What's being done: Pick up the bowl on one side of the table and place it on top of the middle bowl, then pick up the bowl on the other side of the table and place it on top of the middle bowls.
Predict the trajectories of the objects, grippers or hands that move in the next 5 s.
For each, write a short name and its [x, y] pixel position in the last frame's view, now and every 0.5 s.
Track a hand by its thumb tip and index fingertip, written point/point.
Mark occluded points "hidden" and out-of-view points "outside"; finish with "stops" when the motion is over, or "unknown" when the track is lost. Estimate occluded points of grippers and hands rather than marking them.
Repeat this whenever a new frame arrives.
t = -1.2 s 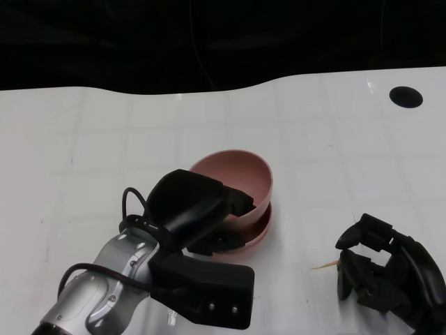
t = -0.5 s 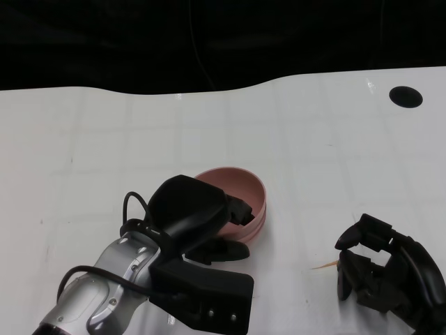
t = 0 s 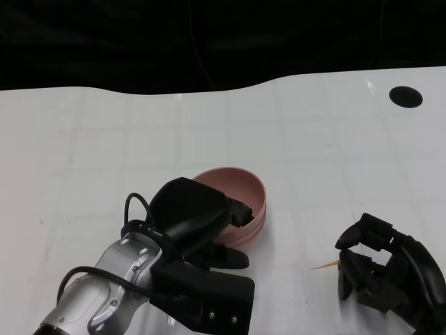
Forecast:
hand on the left: [248, 262]/[252, 220] [250, 266]/[258, 212] [251, 261]/[263, 204] [248, 251]/[259, 192] [232, 242]/[242, 184] [200, 239]/[211, 192] [162, 249]/[169, 218] [135, 273]/[131, 243] [107, 298]/[93, 269] [103, 310]/[81, 272] [107, 319]/[89, 274]
hand on the right: [343, 299]/[337, 247] [344, 298]/[337, 246] [345, 299]/[338, 246] [345, 300]/[339, 247] [346, 299]/[341, 246] [347, 297]/[342, 244] [347, 296]/[342, 243] [348, 296]/[343, 243] [349, 296]/[344, 244] [350, 296]/[345, 244] [353, 297]/[347, 245]

